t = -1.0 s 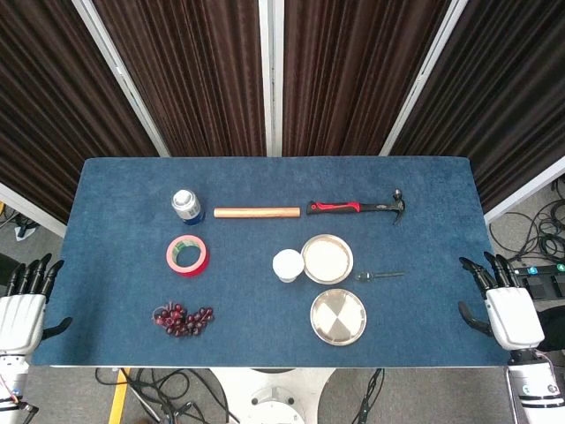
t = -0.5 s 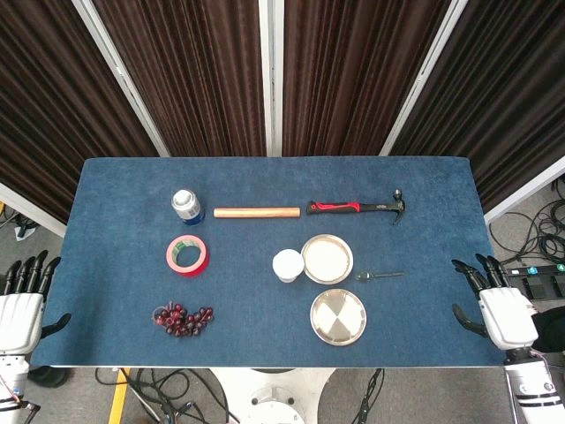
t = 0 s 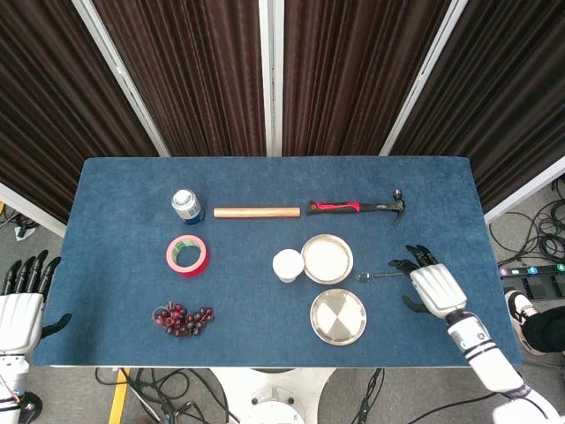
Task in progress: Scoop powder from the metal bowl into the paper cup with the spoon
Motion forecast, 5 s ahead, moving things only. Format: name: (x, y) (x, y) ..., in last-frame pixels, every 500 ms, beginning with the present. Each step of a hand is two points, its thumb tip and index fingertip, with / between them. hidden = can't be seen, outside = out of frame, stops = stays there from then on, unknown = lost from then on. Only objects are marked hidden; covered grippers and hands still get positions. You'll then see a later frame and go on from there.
clear plastic spoon: (379, 276) (379, 276) (380, 276) (380, 276) (381, 275) (379, 266) (350, 254) (335, 250) (331, 252) (343, 253) (335, 249)
left robot hand: (71, 314)/(60, 257) (70, 317)/(59, 260) (70, 318)/(59, 261) (69, 320)/(57, 262) (68, 320)/(57, 263) (67, 319)/(55, 263) (67, 319)/(55, 261) stops
right robot hand: (403, 296)/(388, 263) (388, 284)/(381, 267) (387, 279)/(380, 268) (385, 280)/(380, 272) (386, 279)/(381, 271) (389, 267)/(382, 260) (357, 254)/(347, 248) (341, 247)/(331, 244) (336, 250)/(327, 245) (351, 252)/(341, 246) (344, 250)/(335, 243)

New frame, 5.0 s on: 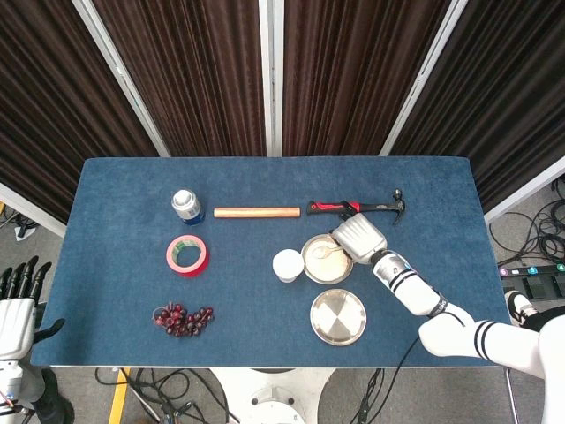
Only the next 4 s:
clear plastic spoon: (335, 249) (308, 251) (293, 248) (292, 245) (296, 246) (304, 249) (318, 258) (348, 301) (338, 313)
right robot hand: (344, 250)/(335, 243) (317, 247)/(308, 241) (303, 242)/(295, 237) (301, 239)/(295, 234) (307, 239)/(303, 233) (315, 245)/(308, 237) (320, 257)/(309, 247) (357, 300)/(345, 290) (345, 313)/(334, 301)

